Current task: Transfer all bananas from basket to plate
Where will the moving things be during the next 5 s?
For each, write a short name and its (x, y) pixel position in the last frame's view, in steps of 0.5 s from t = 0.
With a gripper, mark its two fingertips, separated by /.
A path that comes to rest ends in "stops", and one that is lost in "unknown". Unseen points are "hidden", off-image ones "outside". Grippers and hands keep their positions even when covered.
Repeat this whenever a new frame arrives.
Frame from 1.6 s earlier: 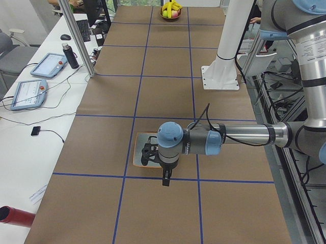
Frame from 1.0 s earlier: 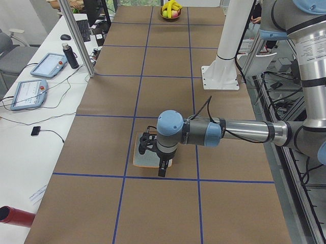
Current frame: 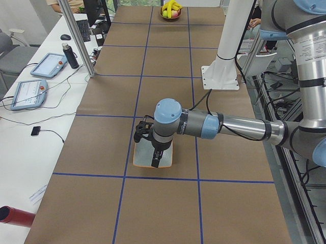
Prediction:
yellow banana: (170, 9) (170, 9) (170, 9) (169, 9) (168, 9) (165, 8) (160, 8) (154, 7) (150, 9) (149, 19) (147, 28)
robot's left gripper: (155, 165)/(161, 148) (156, 167)/(161, 149) (156, 166)/(161, 149) (156, 166)/(161, 149) (156, 166)/(161, 149) (156, 167)/(161, 149) (151, 163)/(158, 146) (138, 151)/(148, 137) (124, 141)/(135, 127) (123, 117)/(133, 103) (133, 82)/(137, 68)
robot's right gripper: (165, 0)/outside (167, 2)/outside (170, 4)/(165, 2) (172, 5)/(168, 3) (171, 5)/(169, 4) (169, 2)/(166, 1) outside outside (152, 4)/(151, 2) (147, 14)/(147, 13) (147, 26)/(147, 26)

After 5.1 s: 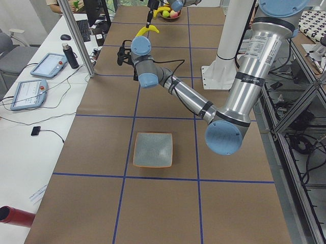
yellow banana: (147, 30) hidden (147, 41) (150, 41) (154, 41) (155, 41) (155, 41) (153, 64) (150, 89) (149, 114) (154, 142)
robot's left gripper: (136, 77)/(139, 62) (148, 58)/(145, 43) (155, 49)/(148, 37) (152, 44)/(143, 32) (149, 47)/(140, 36) (146, 44)/(142, 39) (146, 44)/(143, 40) (147, 53)/(144, 49) (145, 82)/(143, 77) (145, 119)/(144, 113) (146, 145)/(146, 139)
robot's right gripper: (147, 28)/(147, 28) (150, 36)/(150, 35) (152, 37)/(152, 37) (155, 37)/(155, 37) (157, 35)/(157, 36) (157, 35)/(157, 36) (158, 34)/(157, 35) (154, 30)/(154, 31) (150, 27)/(151, 24) (153, 21)/(151, 16) (155, 15)/(152, 10)

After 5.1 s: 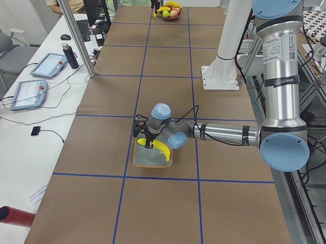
robot's left gripper: (146, 147)/(146, 141) (144, 150)/(146, 138) (141, 143)/(143, 128) (141, 140)/(143, 125) stops
robot's right gripper: (156, 14)/(152, 9) (156, 9)/(152, 5) (158, 7)/(154, 3) (160, 7)/(156, 4) (158, 10)/(154, 7) (160, 10)/(156, 6) (161, 10)/(157, 6) (162, 12)/(158, 7) (162, 15)/(159, 10) (161, 14)/(159, 12) (157, 9)/(156, 7)

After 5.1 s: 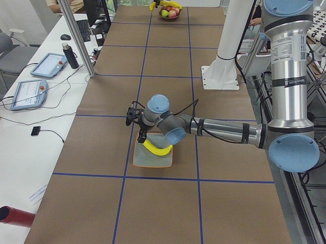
yellow banana: (158, 5) (154, 9) (149, 13) (146, 18) (146, 25) (146, 32) (147, 34) (149, 36) (151, 38) stops
robot's left gripper: (139, 140)/(141, 125) (136, 129)/(139, 114) (133, 103)/(137, 89) (138, 74)/(138, 60) (146, 62)/(146, 48) (158, 57)/(158, 43) (163, 54)/(163, 40) (164, 52)/(164, 38) (167, 50)/(168, 38) (169, 48)/(169, 37) (169, 47)/(169, 38)
robot's right gripper: (157, 8)/(155, 6) (151, 8)/(150, 5) (146, 14)/(145, 13) (143, 23)/(143, 22) (145, 31)/(146, 31) (145, 36)/(147, 36) (147, 40)/(149, 40) (149, 42)/(152, 43) (151, 43)/(153, 43) stops

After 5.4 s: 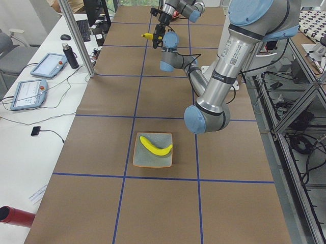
yellow banana: (154, 38) (156, 38) (157, 40) (158, 48) (157, 62) (153, 83) (149, 105) (146, 124) (143, 141) (144, 150) (151, 151)
robot's left gripper: (169, 46)/(169, 39) (169, 46)/(169, 39) (168, 46)/(169, 40) (167, 50)/(167, 44) (165, 57)/(165, 52) (161, 73)/(161, 67) (162, 105)/(162, 98) (160, 140)/(161, 133) (155, 154)/(157, 147) (154, 156)/(156, 145) (154, 154)/(158, 137)
robot's right gripper: (154, 42)/(156, 43) (156, 43)/(158, 44) (157, 42)/(158, 43) (155, 36)/(158, 38) (149, 30)/(152, 31) (145, 25)/(148, 25) (145, 20)/(147, 18) (147, 15)/(148, 12) (147, 13)/(149, 11) stops

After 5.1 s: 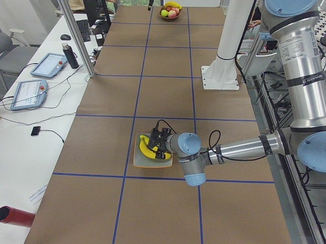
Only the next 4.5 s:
yellow banana: (173, 5) (173, 5) (173, 5) (172, 5) (172, 5) (171, 5) (171, 5) (170, 5) (167, 4) (165, 3)
robot's left gripper: (155, 152)/(159, 136) (155, 148)/(159, 132) (154, 148)/(159, 132) (153, 147)/(158, 131) stops
robot's right gripper: (149, 11)/(149, 8) (155, 7)/(154, 3) (165, 3)/outside (173, 4)/outside (173, 5)/(173, 1) (174, 5)/(174, 1) (174, 6)/(174, 3) (174, 7)/(174, 4) (173, 6)/(173, 4) (167, 1)/outside

